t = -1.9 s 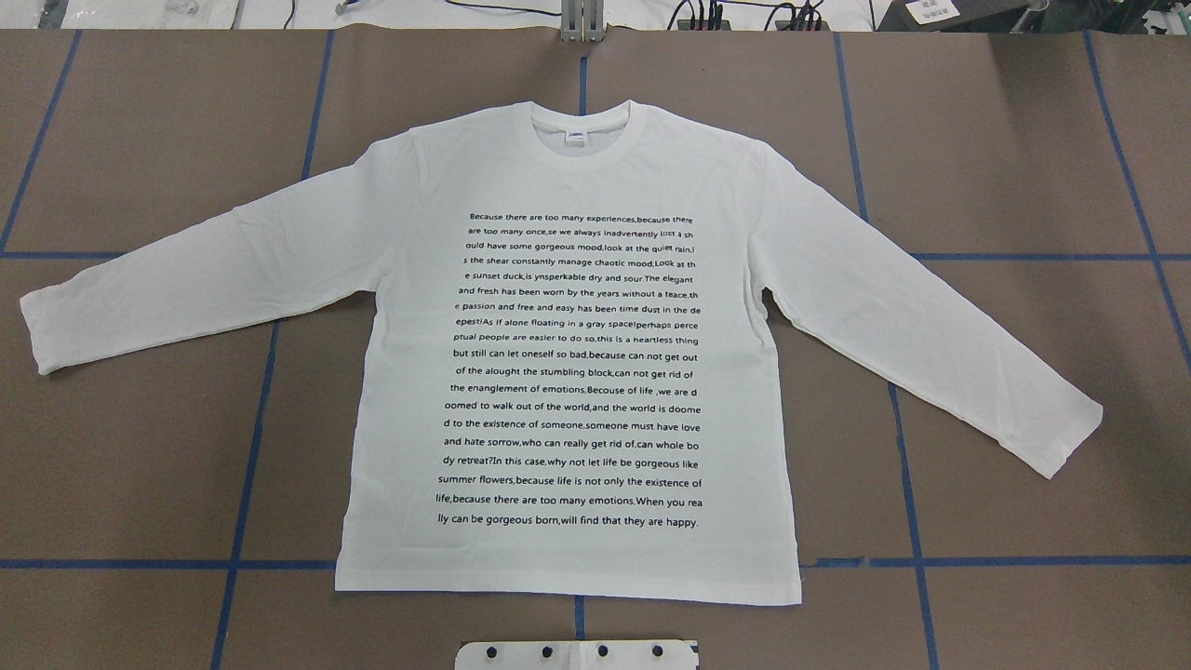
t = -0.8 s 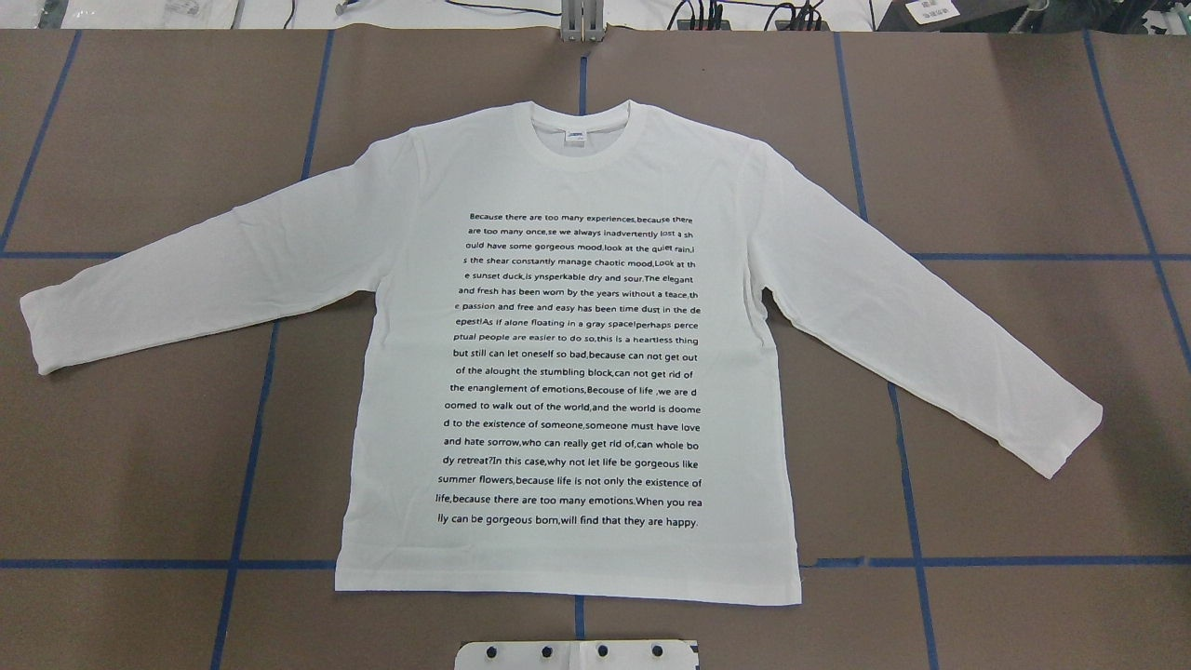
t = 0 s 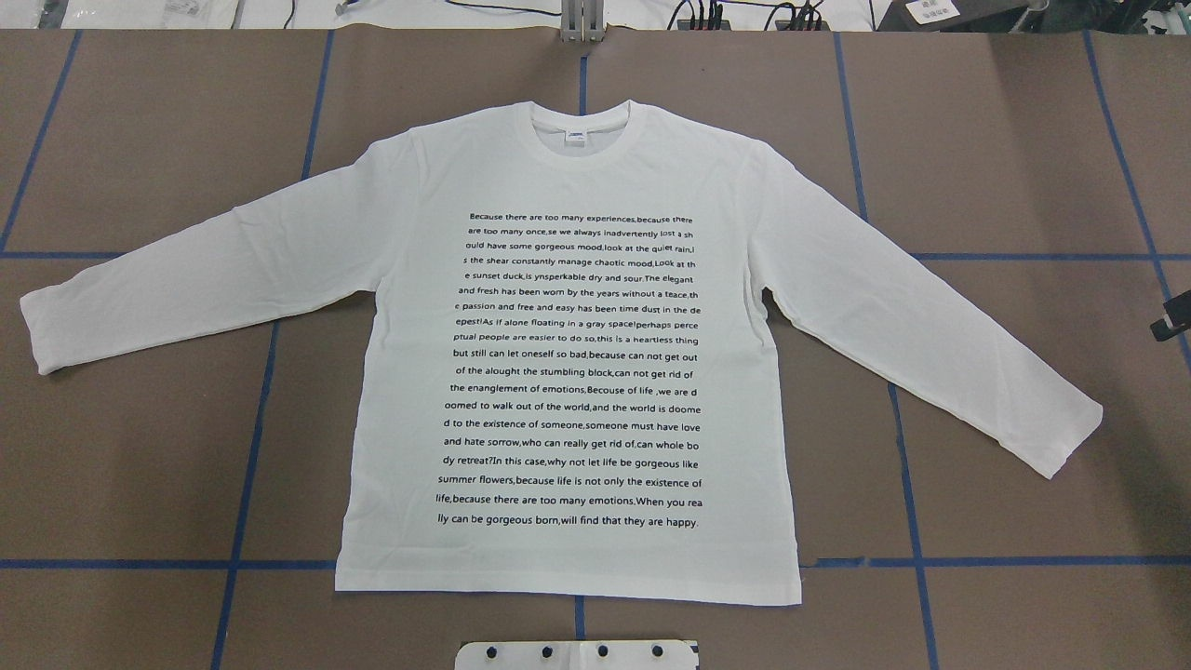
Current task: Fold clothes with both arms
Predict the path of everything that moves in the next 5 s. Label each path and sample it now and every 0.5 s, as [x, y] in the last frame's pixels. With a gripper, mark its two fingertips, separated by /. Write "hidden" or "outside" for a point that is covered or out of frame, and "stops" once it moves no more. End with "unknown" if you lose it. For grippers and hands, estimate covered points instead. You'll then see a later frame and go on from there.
white long-sleeved shirt: [568, 346] [568, 346] [568, 346] [568, 346] [568, 346] [568, 346] [566, 346] [554, 343] [537, 344] [530, 346] [526, 348]
robot's right gripper: [1138, 349]/outside [1077, 387]/[1138, 409] [1063, 391]/[1119, 416] [1063, 399]/[1119, 425] [1075, 413]/[1101, 425] [1077, 417]/[1083, 420] [1062, 401]/[1063, 402] [901, 291]/[902, 292] [699, 175]/[700, 176] [490, 118]/[490, 119] [427, 164]/[428, 165]

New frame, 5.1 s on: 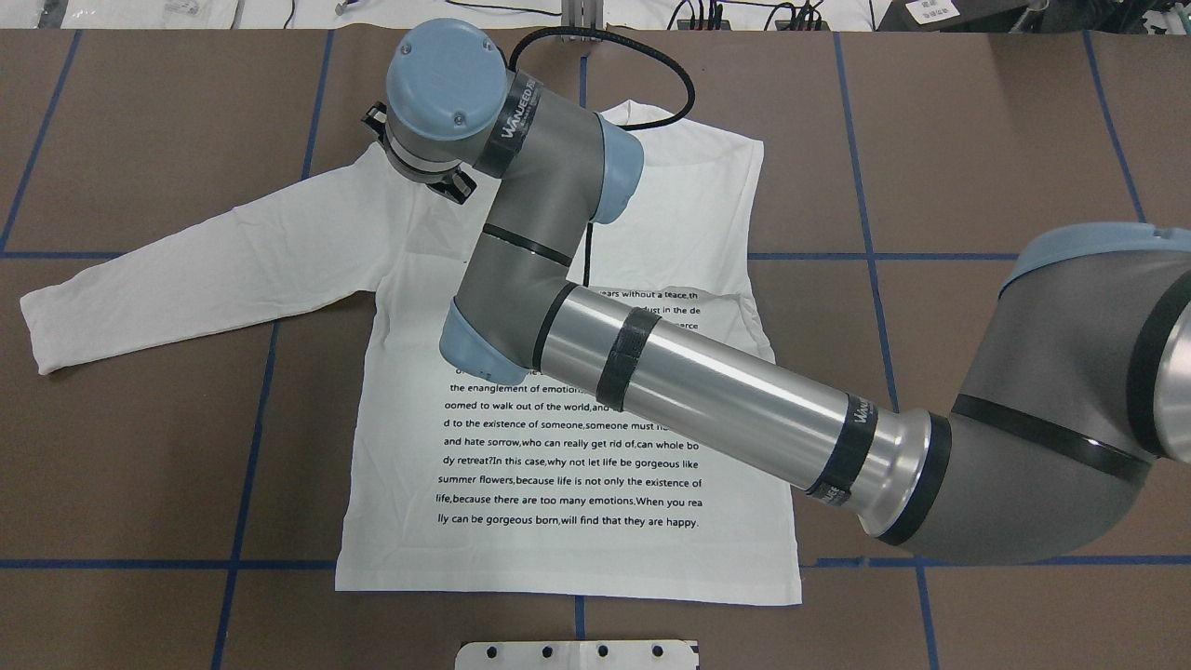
robot's left gripper: outside outside outside outside outside/[25, 280] [7, 287]/[56, 291] [13, 299]/[55, 303] [12, 305]/[49, 307] [27, 307]/[41, 308] [92, 278]/[93, 278] [249, 240]/[250, 240]
robot's right gripper: [413, 172]/[414, 173] [390, 186]/[394, 189] [343, 171]/[400, 215] [410, 169]/[471, 220] [499, 177]/[557, 229] [519, 183]/[576, 233] [521, 183]/[578, 232] [521, 182]/[578, 232] [522, 182]/[579, 232] [564, 171]/[621, 222] [716, 153]/[774, 199]

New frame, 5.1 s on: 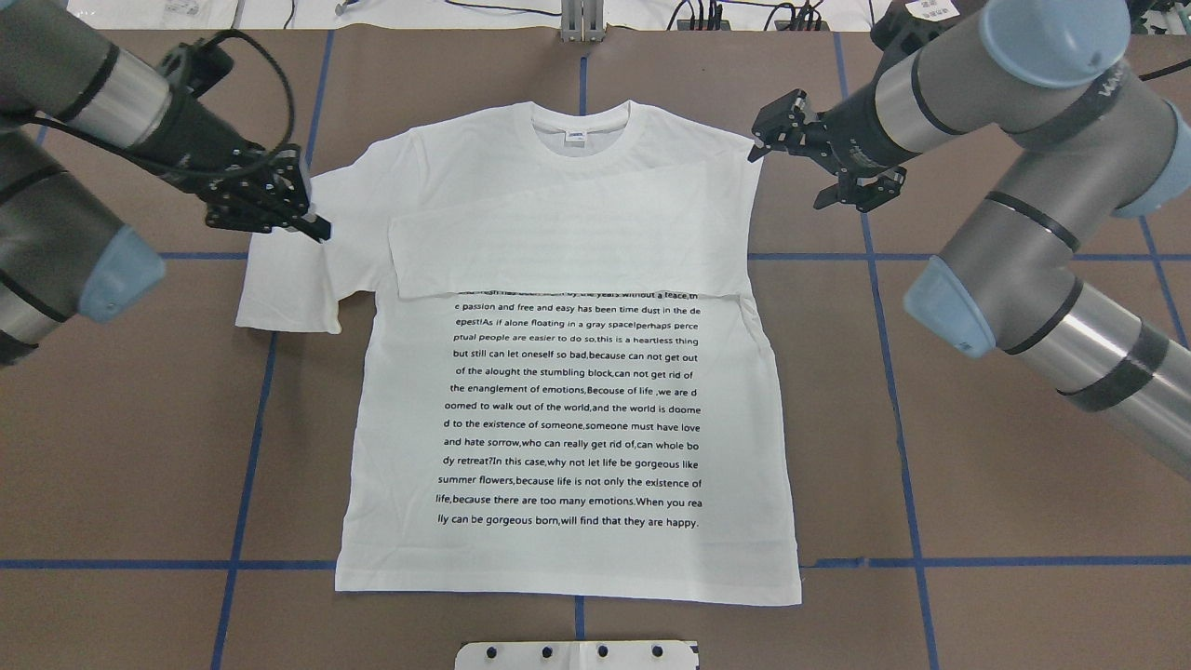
white long-sleeved shirt: [549, 350] [557, 352] [565, 355] stops
robot's left gripper: [327, 237]/[327, 237] [552, 229]/[553, 229] [684, 231]/[685, 231] [730, 245]/[731, 245] [745, 249]/[746, 249] [763, 257]/[764, 257] [762, 254]/[779, 246] [740, 244]/[791, 218] [607, 267]/[655, 244] [452, 293]/[511, 275] [411, 310]/[469, 291]
robot's right gripper: [754, 157]/[814, 200] [861, 177]/[921, 215] [918, 196]/[981, 231] [933, 202]/[996, 237] [934, 203]/[998, 238] [935, 203]/[999, 238] [935, 202]/[999, 237] [909, 223]/[972, 261] [816, 329]/[876, 376] [762, 488]/[822, 535] [759, 576]/[816, 624]

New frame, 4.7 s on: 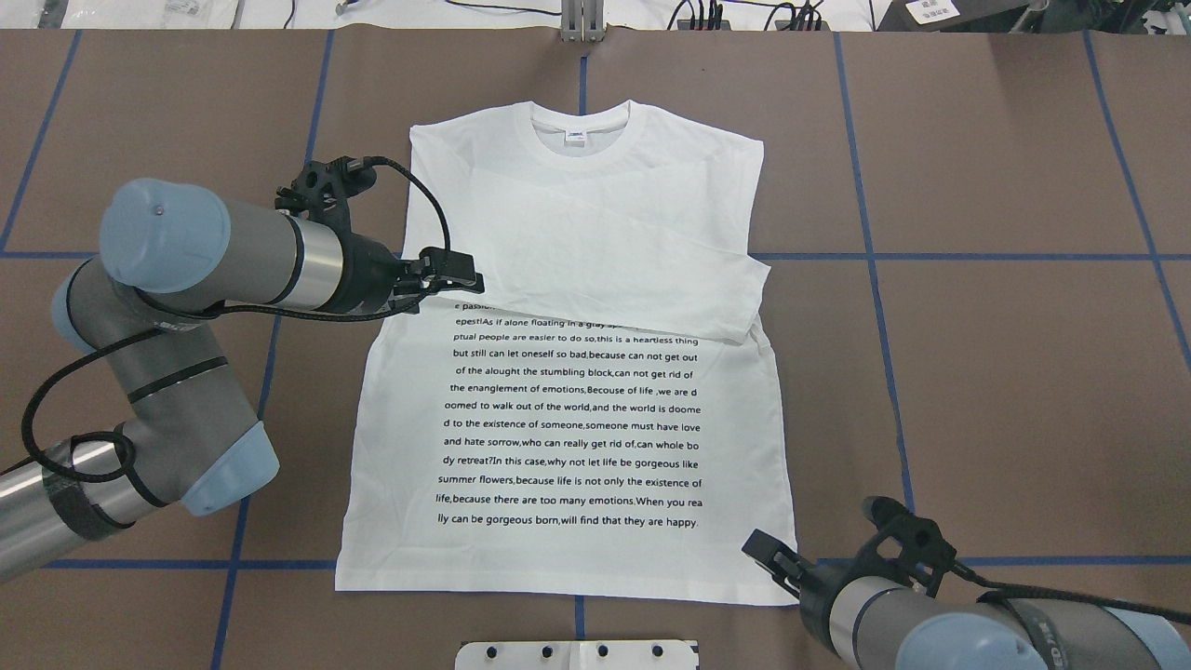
robot's left gripper: [423, 302]/[482, 284] [410, 315]/[467, 293] [409, 315]/[466, 292] [410, 315]/[467, 291] [409, 313]/[466, 290] [408, 313]/[465, 289] [399, 330]/[455, 301] [342, 454]/[403, 424] [328, 569]/[389, 540] [317, 584]/[368, 560] [330, 583]/[344, 577]
robot's right gripper: [756, 543]/[816, 591] [763, 585]/[817, 631] [765, 585]/[817, 629] [768, 585]/[817, 628] [775, 591]/[807, 618] [790, 591]/[791, 592] [780, 576]/[781, 577] stops

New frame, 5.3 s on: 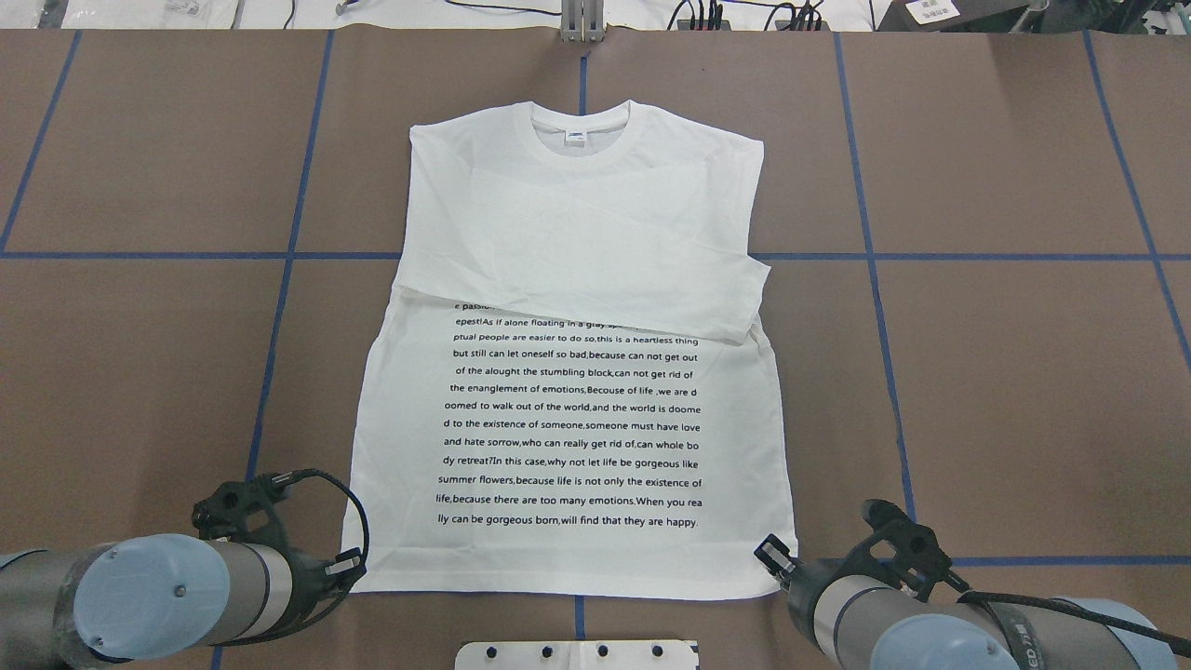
white long-sleeved shirt: [573, 357] [575, 359] [575, 370] [576, 384] [577, 337] [576, 292] [575, 272] [574, 252] stops
robot's left gripper: [339, 583]/[339, 583] [345, 587]/[346, 586] [335, 606]/[335, 605] [334, 620]/[334, 620] [355, 468]/[356, 468] [355, 243]/[355, 243] [354, 141]/[354, 141] [374, 129]/[375, 128] [377, 134]/[377, 134] [372, 140]/[372, 140] [351, 154]/[357, 152]
robot's right gripper: [777, 567]/[777, 567] [780, 559]/[781, 560] [811, 572]/[812, 572] [836, 571]/[837, 572] [797, 416]/[798, 416] [788, 251]/[789, 252] [764, 161]/[764, 161] [754, 139]/[755, 139] [755, 143]/[755, 143] [752, 138]/[752, 138] [735, 126]/[753, 139]

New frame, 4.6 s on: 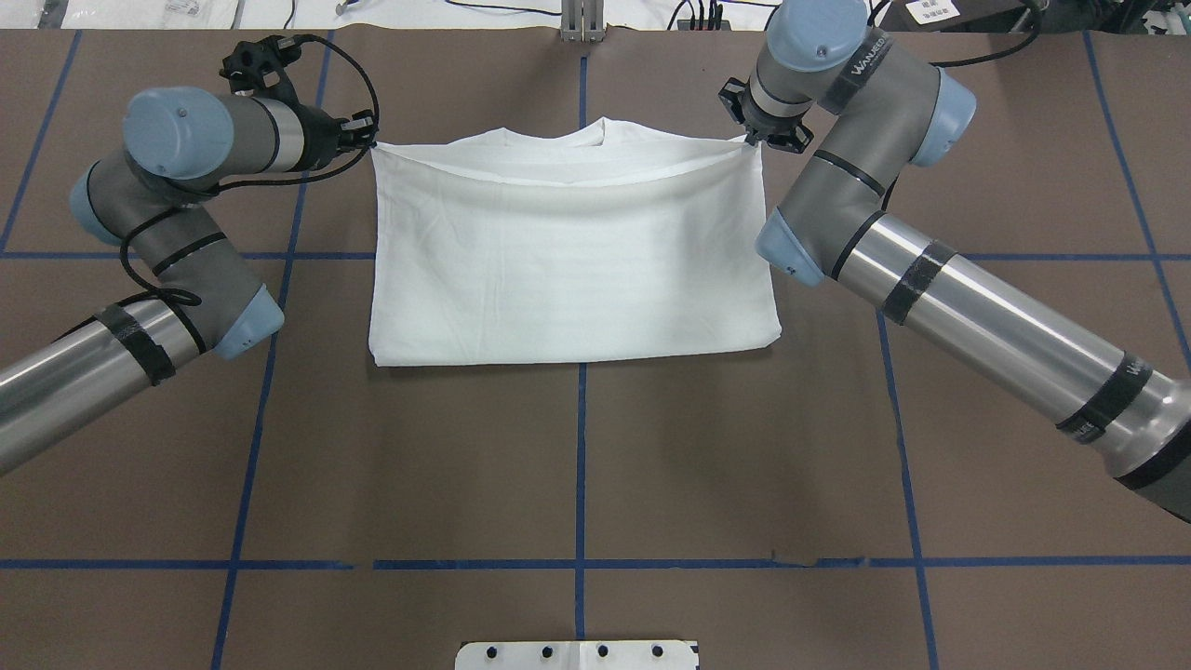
white long-sleeved shirt: [573, 247] [573, 247] [573, 247] [573, 247] [573, 247] [573, 247] [574, 249] [581, 261] [636, 358] [691, 454] [717, 499]
robot's left gripper: [369, 142]/[369, 142] [347, 157]/[355, 154] [337, 161]/[359, 153] [339, 169]/[368, 160] [342, 168]/[371, 159] [342, 168]/[372, 159] [344, 168]/[373, 159] [349, 167]/[378, 159] [382, 193]/[411, 183] [402, 259]/[432, 239] [434, 328]/[467, 304]
robot's right gripper: [750, 137]/[752, 138] [730, 122]/[753, 139] [724, 141]/[768, 183] [741, 213]/[783, 258] [740, 257]/[782, 302] [754, 290]/[794, 333] [760, 313]/[774, 330] [781, 344]/[782, 346] [827, 501]/[829, 503] outside [810, 641]/outside

